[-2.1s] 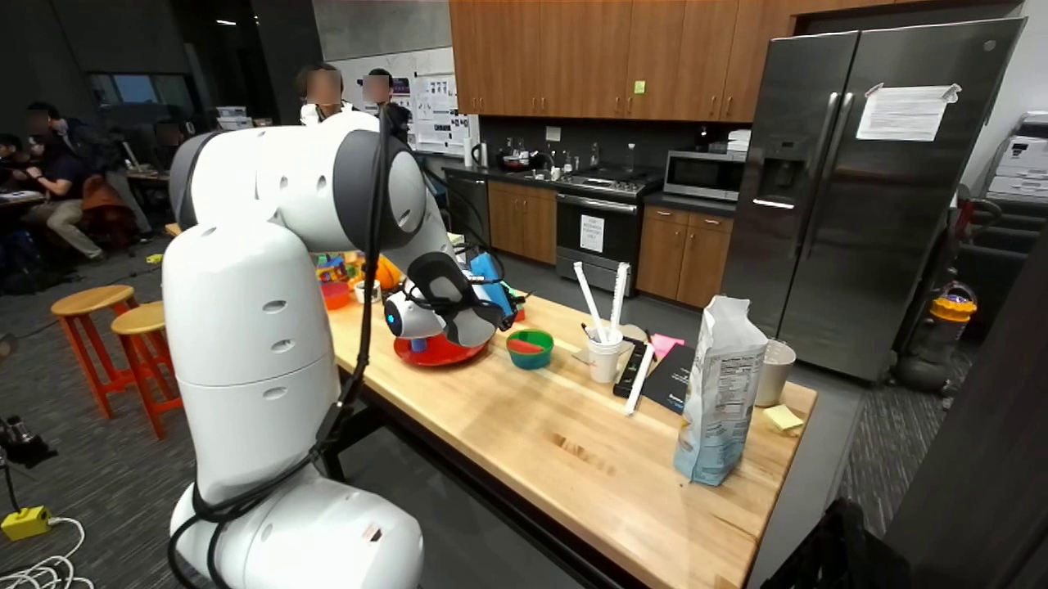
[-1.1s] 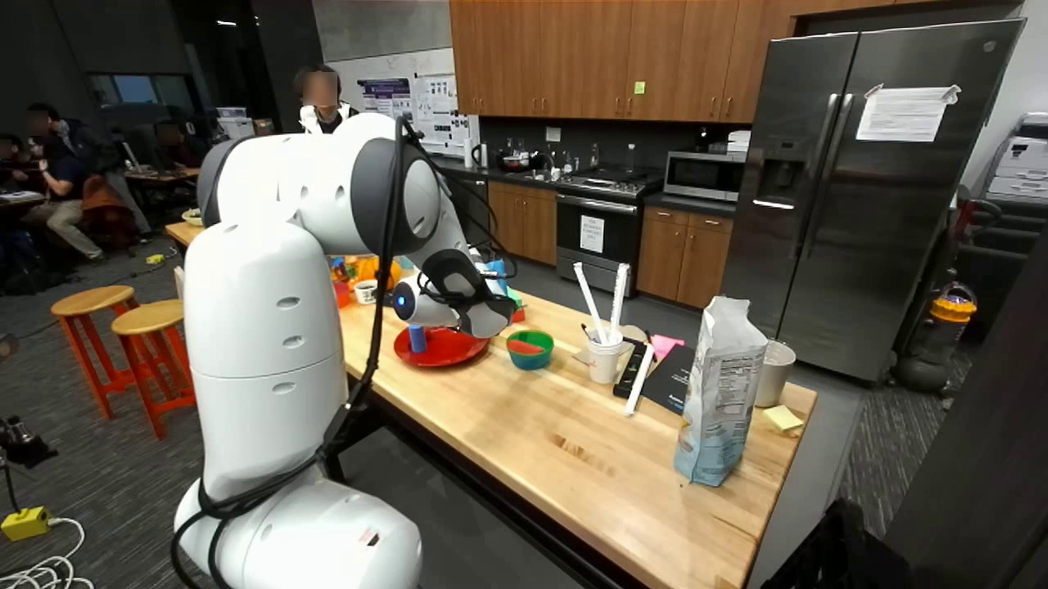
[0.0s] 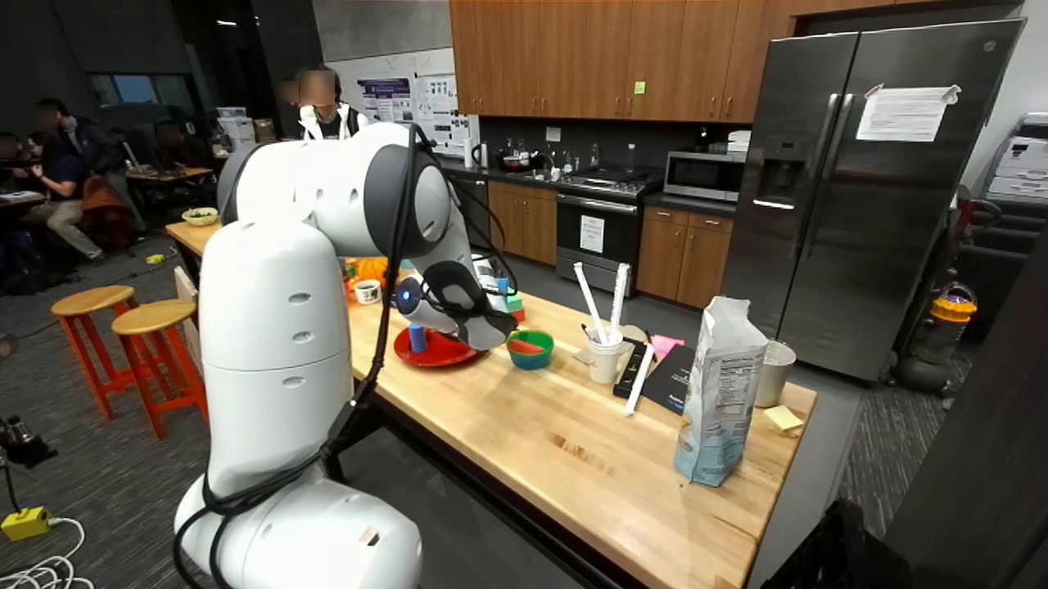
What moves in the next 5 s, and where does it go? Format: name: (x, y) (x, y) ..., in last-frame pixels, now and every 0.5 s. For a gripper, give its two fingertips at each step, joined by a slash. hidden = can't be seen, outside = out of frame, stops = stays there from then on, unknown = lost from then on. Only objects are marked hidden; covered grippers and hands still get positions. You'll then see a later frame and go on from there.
gripper: (501, 329)/(501, 330) (502, 328)/(501, 337) (502, 319)/(500, 346) (502, 311)/(500, 344) (498, 305)/(496, 339) (495, 290)/(497, 324) (493, 277)/(499, 310) (490, 276)/(495, 310) (468, 272)/(474, 305) (468, 273)/(473, 306) (454, 265)/(460, 298)

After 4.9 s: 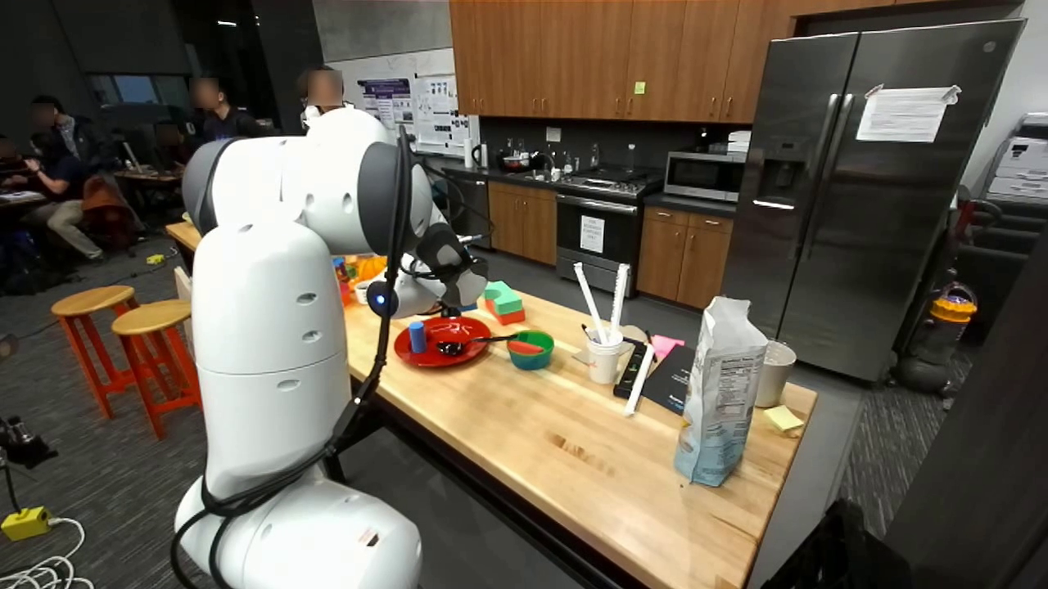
gripper: (456, 266)/(462, 299) (454, 264)/(460, 297) (454, 264)/(460, 297) (454, 264)/(460, 297) (454, 264)/(460, 297) (454, 264)/(460, 297) (454, 264)/(460, 297) (453, 264)/(459, 298) (438, 289)/(443, 322) (419, 294)/(424, 330) (412, 283)/(417, 321)

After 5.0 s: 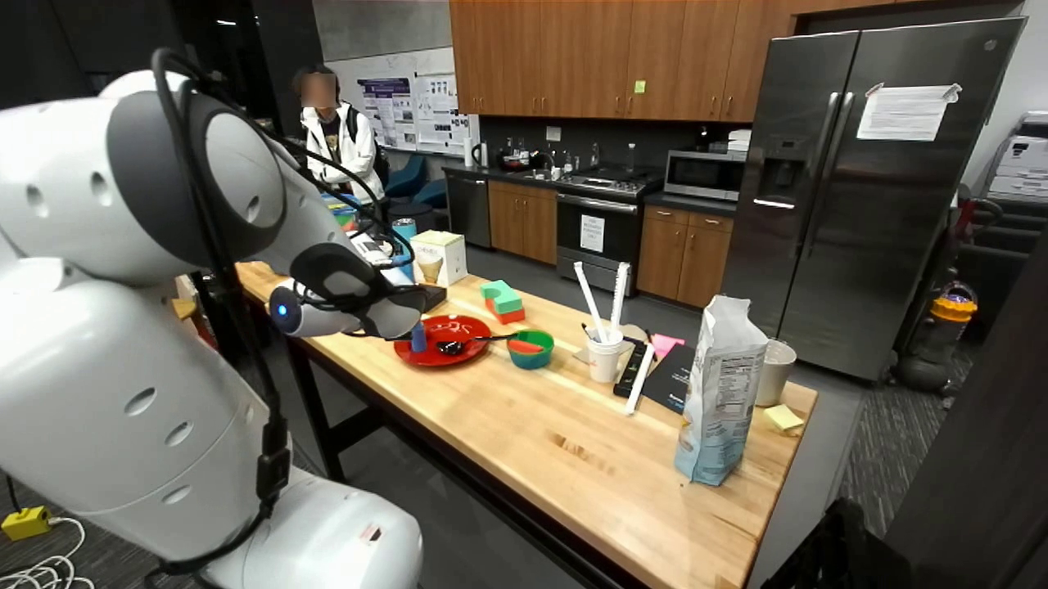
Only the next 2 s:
gripper: (412, 283)/(417, 321) (404, 271)/(411, 310) (387, 266)/(397, 306) stops

